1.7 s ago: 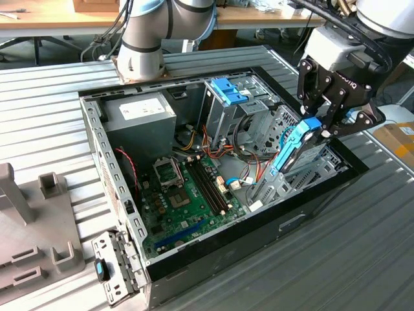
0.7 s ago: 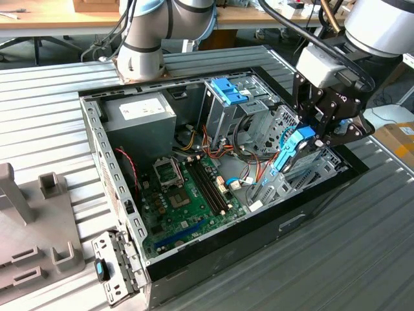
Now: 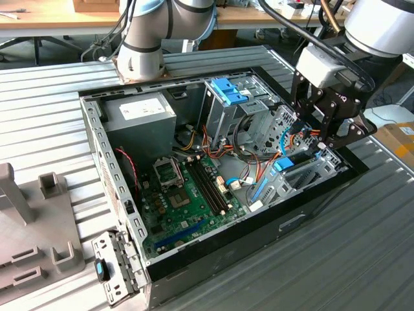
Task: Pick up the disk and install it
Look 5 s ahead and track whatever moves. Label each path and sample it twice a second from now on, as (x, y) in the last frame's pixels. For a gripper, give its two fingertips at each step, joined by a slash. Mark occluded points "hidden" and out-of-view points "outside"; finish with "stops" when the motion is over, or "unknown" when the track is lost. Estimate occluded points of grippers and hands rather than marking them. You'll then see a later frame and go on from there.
gripper: (296, 132)/(311, 149) (296, 132)/(312, 150) (296, 132)/(312, 150) (296, 132)/(312, 150) (298, 131)/(313, 149) (304, 128)/(320, 145) (307, 126)/(323, 143) (307, 125)/(323, 142) (308, 125)/(324, 141) (308, 124)/(326, 140) (308, 124)/(327, 139)

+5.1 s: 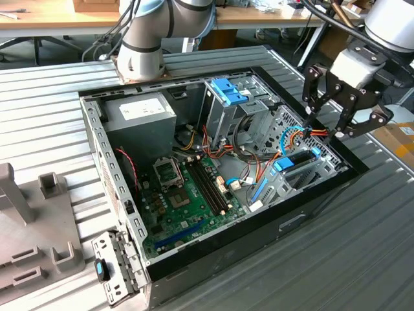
gripper: (309, 123)/(328, 138) (314, 121)/(333, 135) (318, 119)/(337, 133) (320, 119)/(339, 132) (322, 119)/(341, 131) (323, 119)/(342, 131) (321, 119)/(342, 130) (320, 120)/(341, 129) stops

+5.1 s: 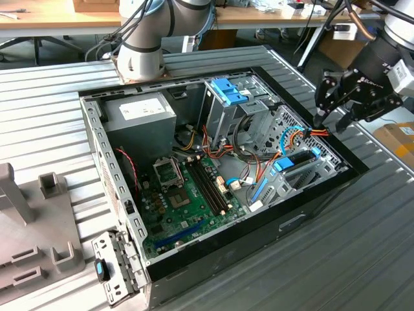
gripper: (318, 121)/(339, 127) (317, 123)/(337, 126) (317, 124)/(336, 126) (317, 124)/(336, 126) (318, 124)/(336, 125) (321, 123)/(339, 124) (328, 121)/(346, 122) stops

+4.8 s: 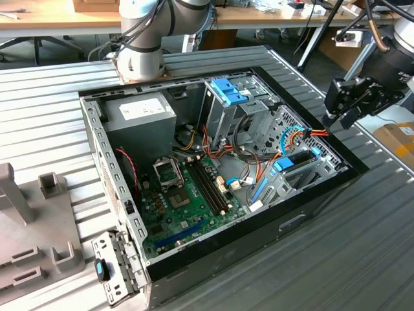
gripper: (327, 122)/(345, 123) (327, 123)/(344, 124) (327, 124)/(344, 125) (327, 124)/(345, 125) (326, 124)/(345, 127) (328, 128)/(346, 130) (327, 131)/(346, 133) (325, 131)/(344, 134) stops

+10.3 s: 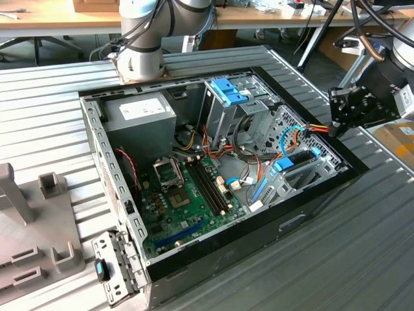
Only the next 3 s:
gripper: (334, 131)/(337, 131) (331, 131)/(335, 132) (329, 132)/(333, 133) (328, 133)/(332, 134) (327, 134)/(331, 135) stops

